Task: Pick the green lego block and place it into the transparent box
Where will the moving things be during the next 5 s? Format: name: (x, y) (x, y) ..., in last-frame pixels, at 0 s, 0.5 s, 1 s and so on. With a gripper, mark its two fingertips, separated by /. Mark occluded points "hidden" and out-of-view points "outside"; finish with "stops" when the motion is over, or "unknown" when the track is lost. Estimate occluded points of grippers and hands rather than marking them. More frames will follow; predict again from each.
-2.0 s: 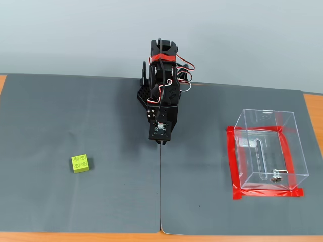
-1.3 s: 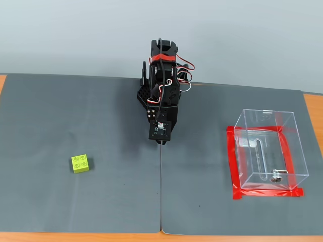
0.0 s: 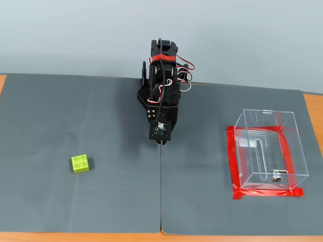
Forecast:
gripper: (160, 145)/(160, 145) (161, 145)/(160, 145) (161, 142)/(161, 142) (161, 139)/(161, 139) (125, 143)/(124, 143) (90, 147)/(90, 147) (82, 157)/(81, 157) (82, 165)/(81, 164) (83, 167)/(75, 154) (83, 170)/(74, 157) (83, 174)/(75, 162)

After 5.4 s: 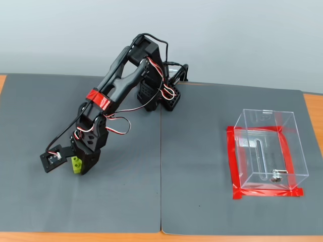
green lego block: (80, 164) (80, 164) (74, 158) (135, 153) (195, 147) (247, 141) (265, 136) (283, 130) (275, 150) (262, 169) (259, 172)
gripper: (83, 175)/(75, 163) (82, 175)/(78, 168) (74, 168)/(70, 161) (104, 161)/(95, 156) (181, 160)/(168, 161) (267, 141)/(258, 147) (291, 126)/(286, 133) (296, 127)/(293, 134) (293, 128)/(287, 140) (290, 129)/(286, 137) (292, 134)/(292, 134)

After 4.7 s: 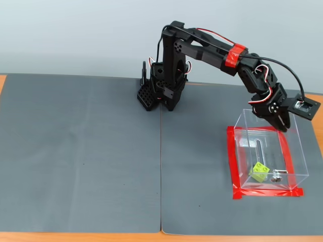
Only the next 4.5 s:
gripper: (290, 129)/(289, 131) (289, 138)/(289, 138) (240, 144)/(240, 144) (195, 132)/(195, 132) (159, 129)/(159, 129) (167, 137)/(167, 137) (163, 155)/(163, 155) (162, 149)/(162, 149) (161, 144)/(161, 144) (161, 144)/(161, 144)

